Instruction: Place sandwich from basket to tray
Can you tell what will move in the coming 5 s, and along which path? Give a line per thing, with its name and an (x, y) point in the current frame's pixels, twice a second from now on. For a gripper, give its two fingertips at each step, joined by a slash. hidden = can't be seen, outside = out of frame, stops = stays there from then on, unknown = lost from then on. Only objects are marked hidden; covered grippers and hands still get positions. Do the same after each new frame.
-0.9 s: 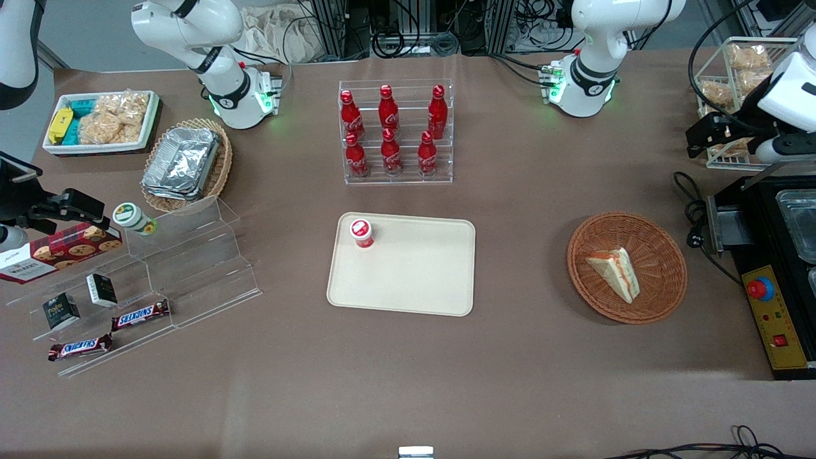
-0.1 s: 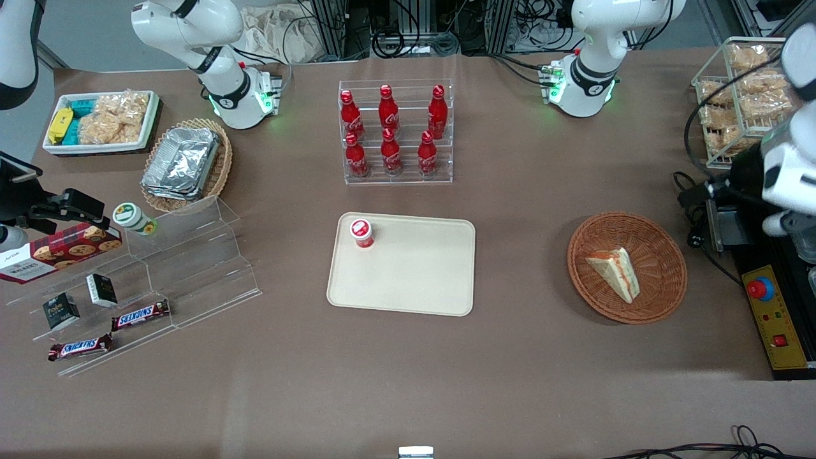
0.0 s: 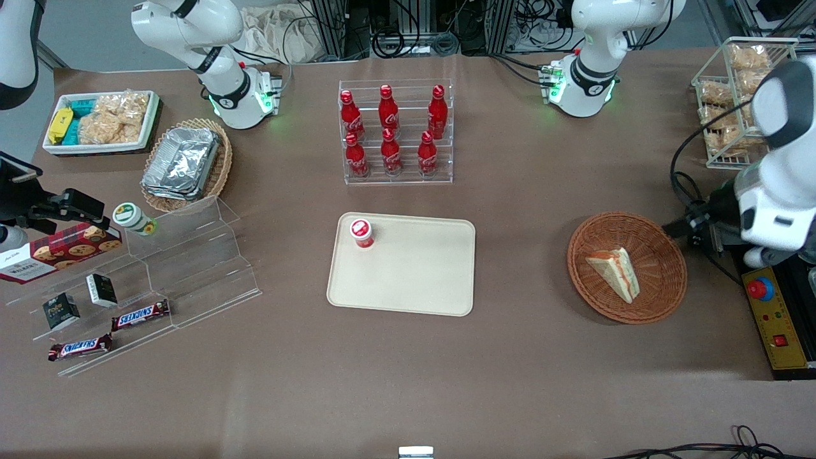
wrapped triangular sandwich: (615, 272) (615, 272) (615, 272) (628, 272) (616, 268) (564, 255) (513, 243) hidden hidden hidden hidden
gripper: (672, 239)/(708, 218) (628, 286)/(654, 263) (607, 289)/(631, 267) (617, 279)/(627, 271) (650, 264)/(658, 259) (612, 185)/(623, 180) (492, 169)/(503, 165) (454, 248)/(462, 244) (437, 258)/(445, 254) (436, 261)/(449, 255) (431, 270)/(462, 252)

